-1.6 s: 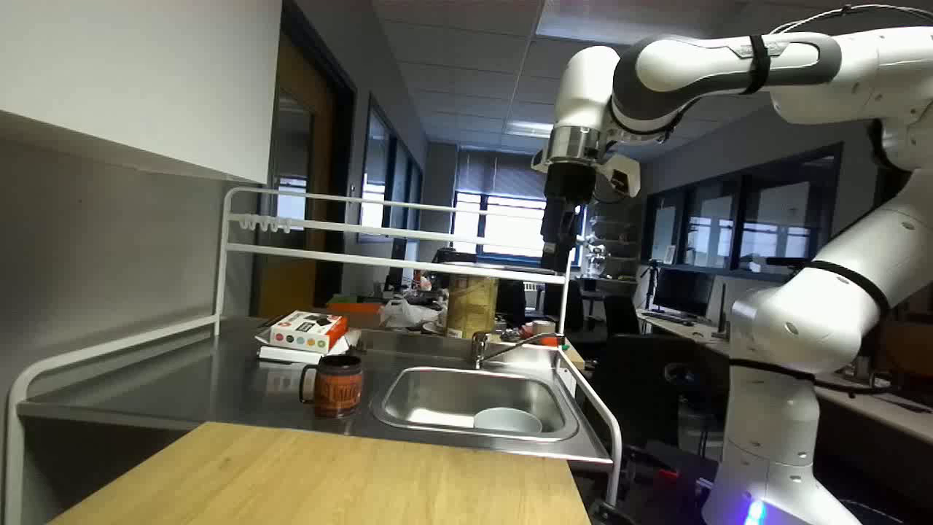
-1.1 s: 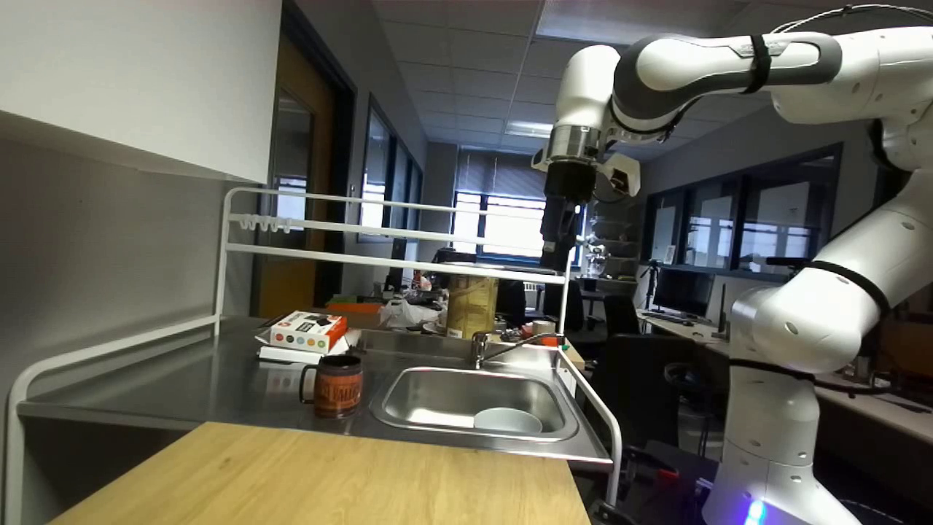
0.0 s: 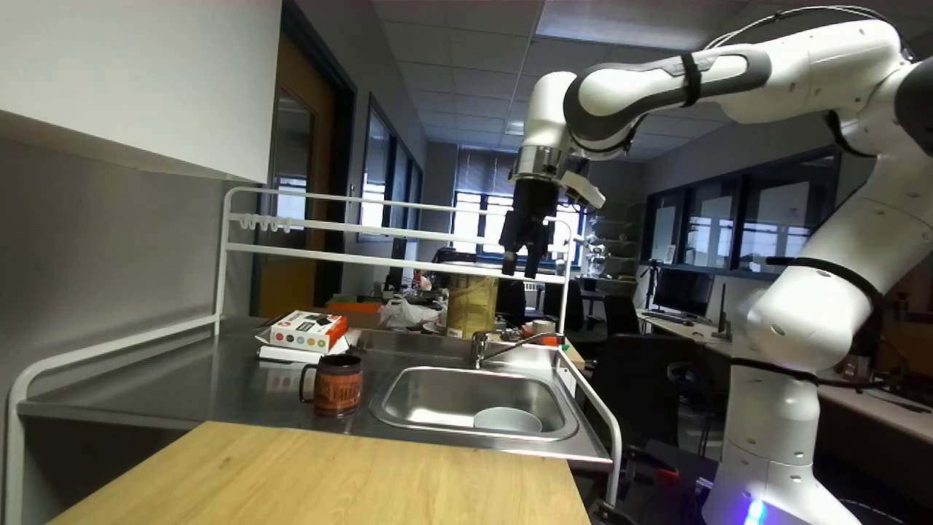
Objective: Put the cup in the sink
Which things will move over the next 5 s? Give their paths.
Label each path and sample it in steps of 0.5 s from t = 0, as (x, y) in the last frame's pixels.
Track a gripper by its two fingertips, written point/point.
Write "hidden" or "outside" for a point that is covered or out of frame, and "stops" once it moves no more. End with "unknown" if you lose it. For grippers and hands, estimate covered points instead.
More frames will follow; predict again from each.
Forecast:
orange and brown mug: (335, 385) (335, 385) (335, 385) (335, 385) (335, 385) (335, 385) (336, 386) (336, 387) (333, 389) (332, 386) (336, 365)
gripper: (529, 277)/(509, 274) (468, 291)/(437, 290) (413, 307)/(376, 308) (377, 326)/(337, 327) (365, 337)/(325, 338) (376, 321)/(338, 319) (385, 350)/(345, 354) (386, 377)/(352, 385) (372, 374)/(362, 376) (364, 364)/(360, 364) (360, 349)/(356, 349)

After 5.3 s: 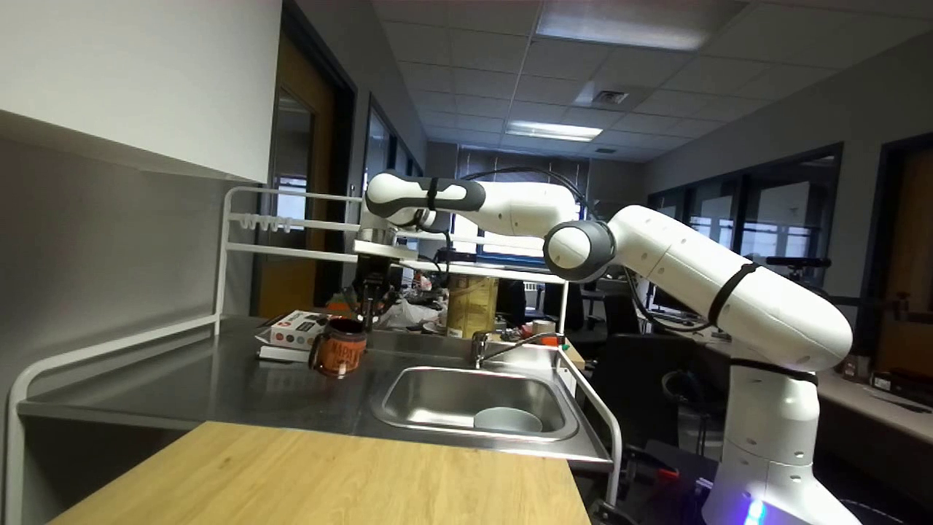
orange and brown mug: (341, 347) (368, 341) (383, 346) (386, 362) (395, 367) (403, 372) (450, 403) (485, 427) (491, 429) (477, 421) (450, 411)
gripper: (368, 332)/(365, 332) (398, 315)/(395, 315) (408, 331)/(405, 330) (410, 353)/(407, 353) (415, 358)/(412, 357) (428, 366)/(426, 365) (464, 396)/(461, 394) (516, 431)/(513, 429) (528, 435)/(525, 434) (500, 416)/(496, 415) (472, 405)/(469, 404)

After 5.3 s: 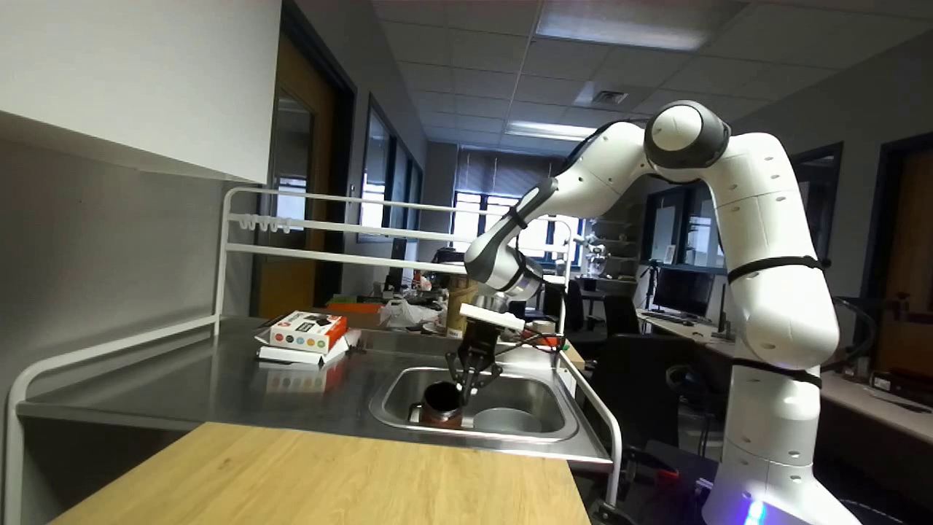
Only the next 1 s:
orange and brown mug: (440, 410) (454, 419) (468, 429)
gripper: (465, 404)/(462, 403) (446, 402)/(443, 401) (443, 404)/(441, 403)

